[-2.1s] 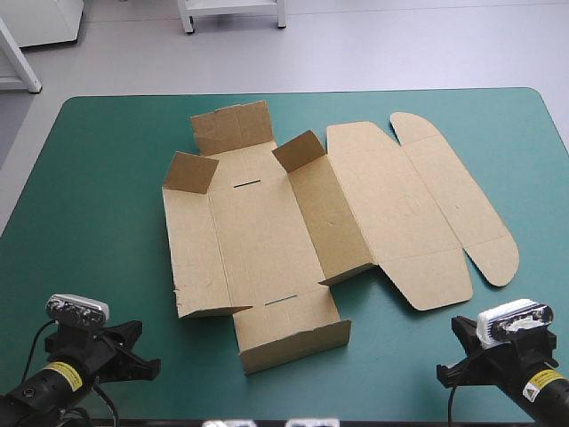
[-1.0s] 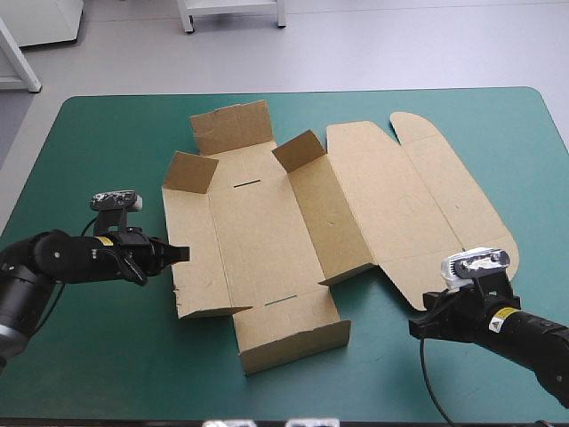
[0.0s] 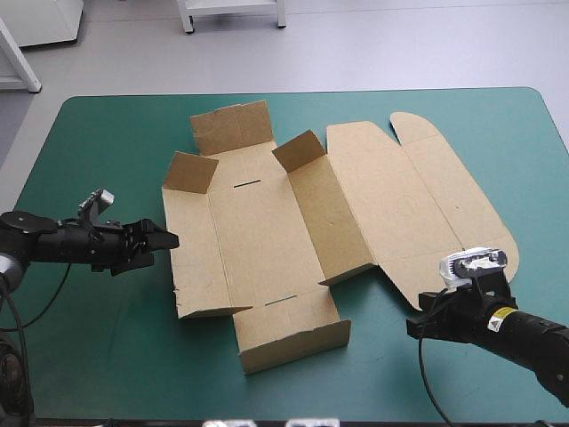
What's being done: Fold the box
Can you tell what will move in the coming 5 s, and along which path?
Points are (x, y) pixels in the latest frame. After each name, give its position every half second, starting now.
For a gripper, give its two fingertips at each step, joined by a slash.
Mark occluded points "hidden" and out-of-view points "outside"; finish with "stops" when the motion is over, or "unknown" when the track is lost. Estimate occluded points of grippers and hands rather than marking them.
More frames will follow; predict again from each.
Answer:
brown cardboard box: (327, 228) (327, 228) (327, 228) (327, 228) (326, 225) (306, 214) (316, 234) (316, 252) (316, 271) (312, 280) (304, 280)
left gripper: (179, 240)/(157, 262) (197, 249)/(180, 267) (199, 245)/(192, 254) (202, 249)/(196, 254) (202, 251)/(197, 255) (173, 216)/(167, 219) (188, 180)/(183, 180) (215, 181)/(210, 179) (241, 182)/(238, 178) (248, 183)/(246, 177) (238, 183)/(236, 178)
right gripper: (420, 297)/(424, 293) (419, 296)/(423, 292) (419, 296)/(423, 292) (419, 295)/(423, 291) (419, 296)/(423, 291) (420, 298)/(424, 294) (418, 294)/(423, 290) (409, 269)/(413, 264) (400, 243)/(404, 238) (392, 225)/(396, 219) (385, 212)/(389, 207)

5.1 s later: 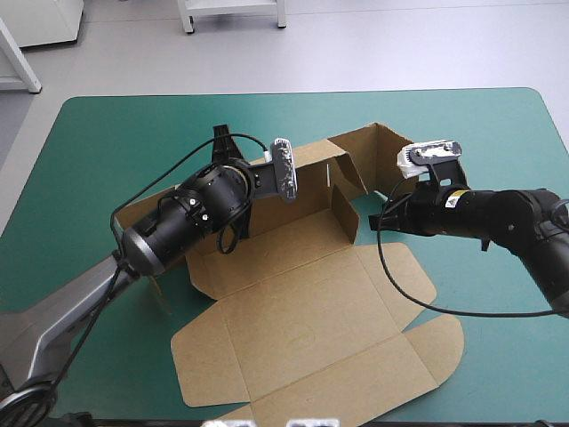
brown cardboard box: (303, 280) (293, 285) (293, 286) (293, 286) (293, 286) (291, 287) (291, 287) (291, 288) (291, 288) (294, 288) (296, 287)
right gripper: (384, 210)/(388, 205) (370, 188)/(374, 183) (342, 129)/(346, 124) (346, 131)/(350, 126) (351, 134)/(354, 129) (355, 150)/(358, 146) (356, 158)/(359, 153) (356, 191)/(358, 186) (345, 205)/(345, 200) (336, 201)/(336, 196) (329, 204)/(332, 199)

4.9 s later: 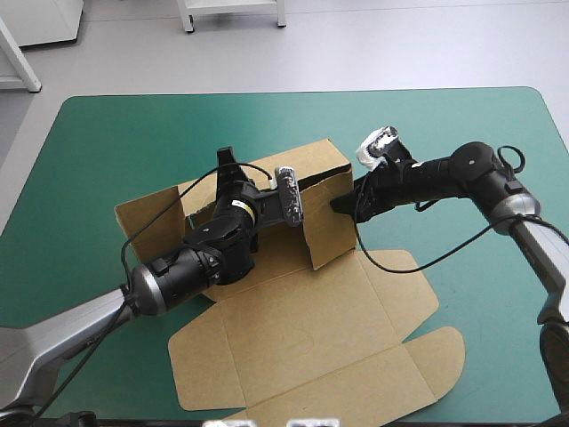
brown cardboard box: (296, 288) (297, 285) (300, 284) (307, 285) (311, 288) (315, 290) (320, 289) stops
left gripper: (241, 185)/(239, 179) (240, 183)/(238, 177) (241, 187)/(237, 176) (245, 200)/(233, 170) (256, 221)/(240, 172) (271, 244)/(245, 186) (286, 250)/(239, 190) (212, 191)/(175, 151) (168, 157)/(149, 143) (161, 152)/(152, 148) (161, 153)/(154, 149)
right gripper: (331, 206)/(331, 201) (323, 199)/(335, 193) (325, 189)/(347, 187) (331, 184)/(346, 183) (333, 184)/(344, 182) (333, 184)/(343, 181) (342, 178)/(351, 173) (358, 179)/(369, 175) (359, 188)/(372, 184) (344, 194)/(366, 186) (340, 199)/(366, 189)

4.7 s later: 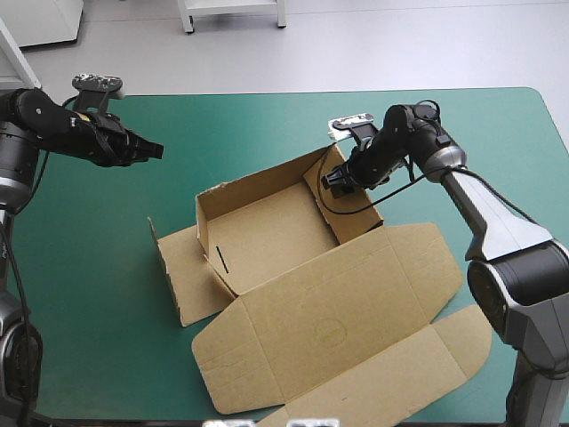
brown cardboard box: (322, 288) (322, 288) (321, 288) (322, 285) (330, 274) (346, 225) (336, 204) (318, 202) (326, 210) (335, 216) (339, 225)
left gripper: (161, 153)/(154, 149) (161, 153)/(154, 149) (161, 153)/(154, 149) (161, 153)/(154, 150) (161, 155)/(154, 151) (154, 157)/(149, 157) (160, 168)/(158, 173) (186, 173)/(186, 178) (207, 159)/(206, 165) (214, 150)/(213, 156) (226, 145)/(225, 150)
right gripper: (337, 196)/(365, 185) (341, 201)/(367, 191) (345, 207)/(370, 197) (352, 209)/(372, 199) (372, 195)/(380, 190) (421, 153)/(429, 150) (428, 134)/(436, 131) (416, 129)/(425, 126) (412, 137)/(421, 133) (411, 143)/(419, 139) (405, 148)/(414, 144)

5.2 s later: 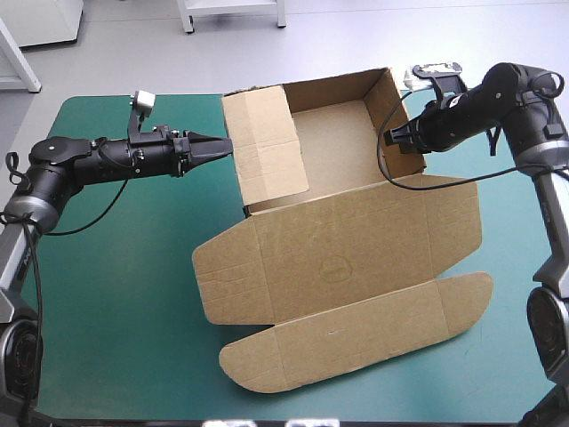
brown cardboard box: (340, 230) (336, 231) (332, 236) (338, 242) (346, 249) (342, 243) (325, 245) (295, 270) (286, 283) (288, 286) (290, 286)
left gripper: (233, 143)/(232, 149) (240, 148)/(240, 153) (250, 155)/(236, 160) (254, 164)/(233, 170) (257, 172)/(231, 178) (243, 167)/(233, 170) (231, 166)/(223, 170) (210, 182)/(202, 183) (213, 187)/(205, 188) (219, 190)/(209, 190) (224, 186)/(211, 187)
right gripper: (402, 150)/(411, 147) (398, 152)/(407, 149) (392, 157)/(401, 154) (391, 160)/(400, 156) (393, 161)/(402, 157) (393, 161)/(401, 157) (382, 166)/(390, 163) (355, 188)/(363, 185) (352, 204)/(360, 202) (353, 210)/(362, 209) (351, 202)/(366, 199)

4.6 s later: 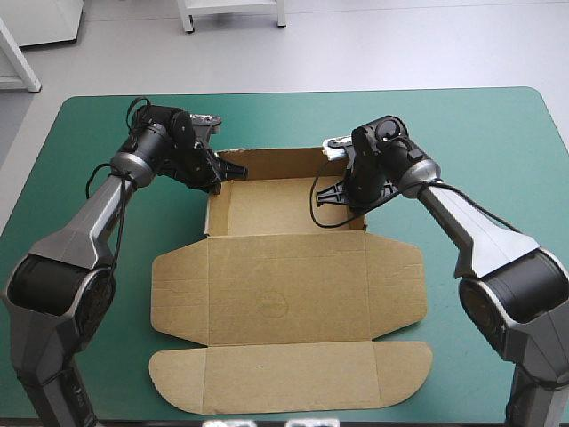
brown cardboard box: (288, 286) (290, 286) (292, 286) (293, 286) (293, 286) (293, 286) (293, 286) (295, 286) (334, 274) (408, 239) (474, 236)
left gripper: (220, 190)/(210, 190) (225, 185)/(211, 186) (230, 179)/(213, 181) (224, 193)/(200, 193) (197, 241)/(165, 234) (177, 277)/(141, 265) (170, 293)/(132, 279) (170, 293)/(132, 279) (170, 299)/(134, 286) (159, 295)/(146, 291) (155, 295)/(150, 292)
right gripper: (354, 212)/(363, 210) (350, 199)/(366, 197) (346, 187)/(370, 184) (346, 178)/(374, 174) (353, 174)/(379, 170) (352, 181)/(379, 175) (337, 201)/(370, 196) (353, 199)/(364, 197) (388, 191)/(397, 188) (481, 173)/(490, 173) outside

